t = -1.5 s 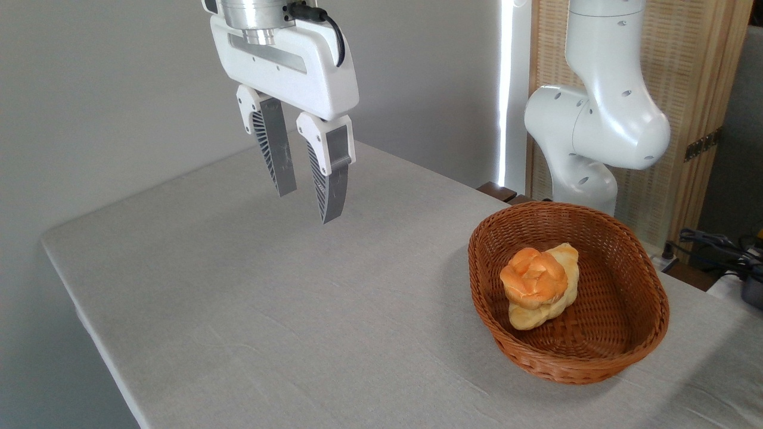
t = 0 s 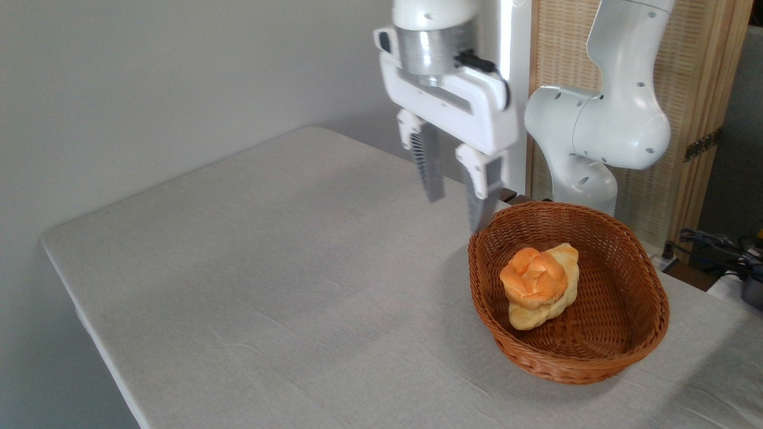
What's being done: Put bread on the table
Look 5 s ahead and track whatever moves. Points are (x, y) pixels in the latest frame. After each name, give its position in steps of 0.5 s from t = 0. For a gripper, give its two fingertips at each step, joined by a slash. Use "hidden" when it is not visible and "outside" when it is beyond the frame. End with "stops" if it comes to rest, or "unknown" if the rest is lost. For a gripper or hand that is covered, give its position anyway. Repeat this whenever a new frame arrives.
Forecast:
orange knotted bread roll: (533, 278) (533, 278) (533, 278) (525, 273) (516, 268) (468, 259) (297, 252) (258, 287) (246, 293) stops
white gripper with gray fingers: (436, 200)/(480, 230) (497, 225)/(543, 259) (518, 246)/(565, 279) (517, 249)/(554, 275) (512, 248)/(538, 265) (469, 243)/(484, 254) (299, 236)/(313, 248) (260, 271)/(275, 283) (261, 259)/(286, 283) (280, 205)/(317, 236) (289, 190)/(335, 221)

